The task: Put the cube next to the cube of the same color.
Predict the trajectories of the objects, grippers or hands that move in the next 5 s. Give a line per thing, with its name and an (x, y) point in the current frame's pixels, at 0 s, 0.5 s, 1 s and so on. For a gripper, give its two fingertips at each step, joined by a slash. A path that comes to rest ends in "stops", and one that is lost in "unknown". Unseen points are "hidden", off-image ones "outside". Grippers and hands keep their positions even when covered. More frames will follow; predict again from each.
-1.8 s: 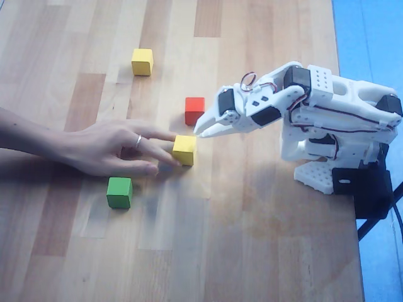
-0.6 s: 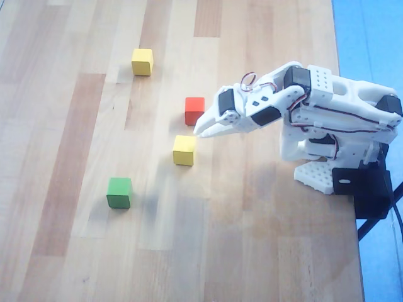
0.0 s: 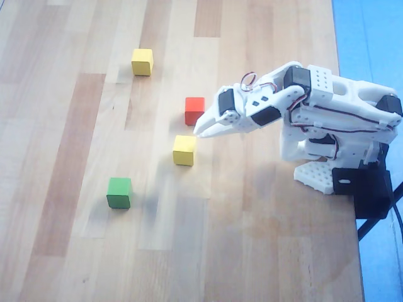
yellow cube: (184, 150) (184, 150) (184, 150) (184, 150) (184, 150) (184, 150) (184, 150) (184, 150) (184, 150) (182, 137) (173, 112)
white robot gripper: (195, 132)/(198, 136) (195, 132)/(198, 136) (195, 132)/(198, 136) (196, 133)/(199, 137) (196, 133)/(199, 137) (193, 125)/(198, 128) (185, 122)/(202, 122) (171, 130)/(210, 125) (161, 142)/(200, 140) (164, 135)/(197, 134) (159, 116)/(188, 115)

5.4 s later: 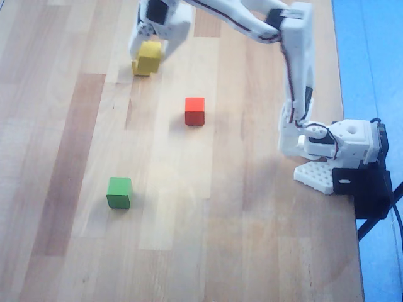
yellow cube: (149, 57) (137, 53) (135, 56) (136, 60) (139, 64) (139, 70) (138, 73) (138, 77) stops
white robot gripper: (133, 59)/(161, 61) (122, 56)/(148, 57) (120, 58)/(146, 60) (121, 61)/(146, 65) (124, 65)/(149, 69) (124, 69)/(150, 73) (124, 63)/(148, 68) (126, 46)/(142, 50) (151, 77)/(157, 80) (186, 128)/(190, 132) (198, 137)/(202, 140)

